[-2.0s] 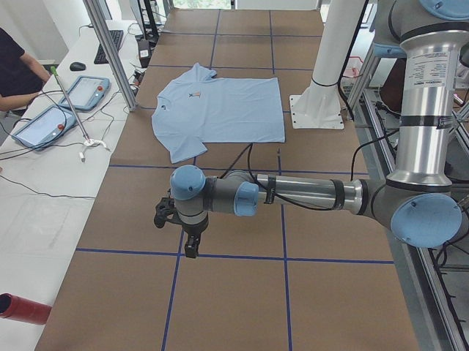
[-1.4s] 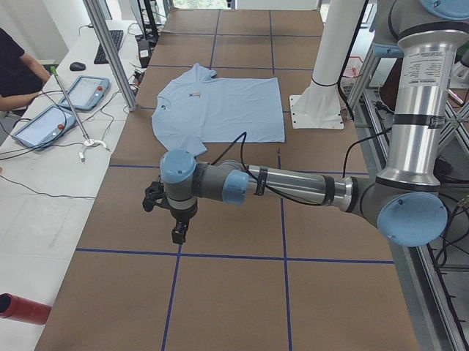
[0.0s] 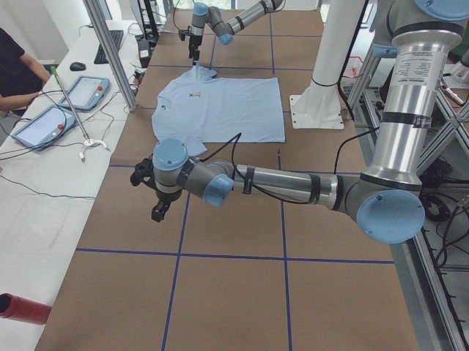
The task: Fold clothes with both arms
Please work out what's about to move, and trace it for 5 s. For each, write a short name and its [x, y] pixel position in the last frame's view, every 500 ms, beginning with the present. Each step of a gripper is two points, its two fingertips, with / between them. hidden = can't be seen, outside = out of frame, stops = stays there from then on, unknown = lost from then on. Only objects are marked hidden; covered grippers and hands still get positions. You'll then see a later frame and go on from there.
robot's left gripper: [161, 217]/[175, 196] [161, 217]/[175, 196] [161, 217]/[175, 196] [161, 217]/[175, 196] [161, 215]/[175, 194] [161, 214]/[175, 193] [165, 210]/[178, 188] [165, 209]/[179, 188] [165, 209]/[179, 188] [164, 208]/[178, 186] [162, 190]/[172, 169]
robot's right gripper: [195, 66]/[192, 59] [196, 68]/[193, 61] [198, 68]/[195, 62] [199, 69]/[197, 66] [200, 69]/[199, 67] [200, 68]/[199, 66] [197, 67]/[197, 66] [196, 73]/[196, 73] [192, 93]/[192, 93] [185, 94]/[185, 90] [182, 86]/[184, 78]

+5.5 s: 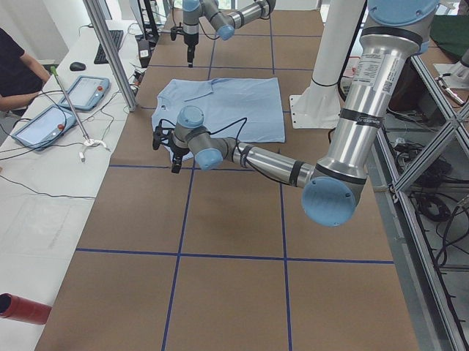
robot's left gripper: [174, 171]/[177, 152] [177, 166]/[176, 149] [177, 166]/[175, 152] [175, 167]/[173, 155] [174, 166]/[172, 155] [173, 163]/[172, 157] [173, 156]/[172, 156] [182, 133]/[182, 133] [175, 118]/[175, 118] [172, 114]/[171, 110] [175, 114]/[173, 102]
robot's right gripper: [192, 69]/[193, 60] [204, 54]/[205, 46] [206, 54]/[206, 45] [205, 56]/[206, 48] [204, 58]/[205, 49] [204, 58]/[205, 49] [204, 58]/[205, 50] [204, 59]/[205, 50] [205, 59]/[206, 51] [204, 61]/[205, 52] [202, 63]/[203, 56]

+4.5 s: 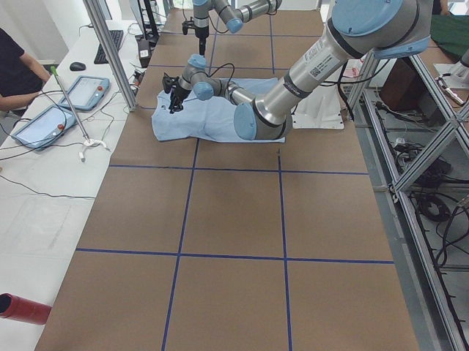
robot's left gripper: [172, 114]/[171, 110] [175, 115]/[174, 102] [194, 123]/[195, 109] [213, 123]/[215, 108] [220, 122]/[222, 107] stops
robot's right gripper: [204, 61]/[205, 52] [202, 63]/[203, 56] [220, 64]/[221, 57] [253, 77]/[254, 70] [271, 77]/[270, 70] [273, 82]/[272, 75] [272, 83]/[272, 79] [272, 81]/[272, 80] [273, 82]/[273, 78] stops

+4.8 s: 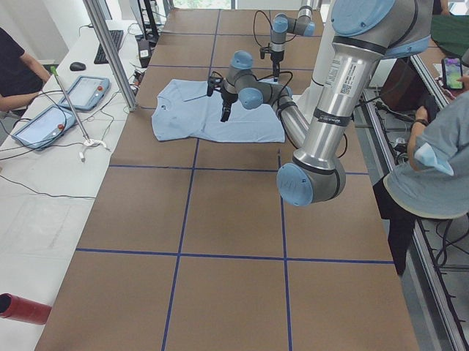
robot's left gripper: [222, 121]/[224, 106] [222, 121]/[224, 106] [222, 121]/[224, 106] [231, 121]/[231, 106] [267, 128]/[262, 114] [281, 138]/[273, 127] [284, 144]/[276, 132] stops
robot's right gripper: [276, 82]/[275, 77] [277, 82]/[276, 79] [276, 81]/[276, 80] [276, 79]/[276, 79] [272, 77]/[272, 77] [270, 75]/[270, 75] stops

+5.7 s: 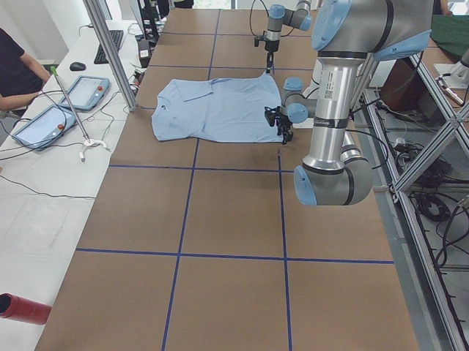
light blue T-shirt: [218, 110] [218, 110] [219, 110] [219, 110] [220, 109] [233, 109] [245, 108] [242, 110] [233, 112] [226, 113] [222, 114]
robot's left gripper: [284, 145]/[279, 136] [283, 144]/[280, 137] [282, 141]/[281, 139] [282, 139]/[282, 139] [285, 133]/[285, 133] [300, 123]/[300, 122] [311, 116]/[310, 116] [301, 114]/[301, 114] [278, 120]/[278, 119] [259, 120]/[259, 120] [226, 125]/[226, 125]
robot's right gripper: [268, 74]/[268, 74] [269, 74]/[269, 74] [269, 74]/[269, 74] [269, 74]/[269, 74] [271, 72]/[271, 72] [281, 65]/[281, 65] [293, 56]/[293, 55] [285, 59]/[285, 59] [254, 60]/[254, 60] [233, 62]/[233, 62] [222, 64]/[222, 64]

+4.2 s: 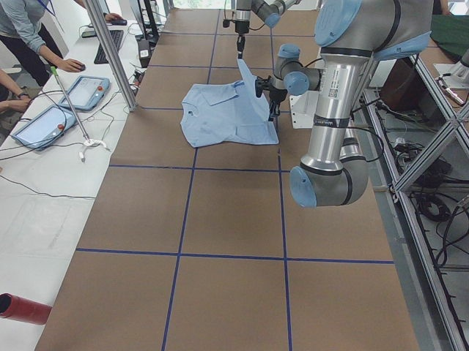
light blue T-shirt: [228, 113] [224, 113] [220, 114] [217, 114] [215, 114] stops
robot's left gripper: [271, 121]/[271, 121] [243, 121]/[243, 120] [215, 131]/[215, 131] [201, 137]/[201, 137] [192, 137]/[192, 137] [188, 138]/[188, 137] [187, 140]/[187, 139] [187, 140]/[187, 138] [188, 142]/[188, 131] [189, 139]/[188, 126] [193, 139]/[191, 126]
robot's right gripper: [242, 60]/[242, 60] [227, 64]/[227, 64] [214, 66]/[215, 66] [204, 72]/[204, 72] [199, 72]/[200, 72] [197, 75]/[197, 75] [197, 76]/[197, 76] [198, 77]/[198, 77] [200, 79]/[204, 76] [224, 80]/[227, 76] [234, 82]/[237, 77]

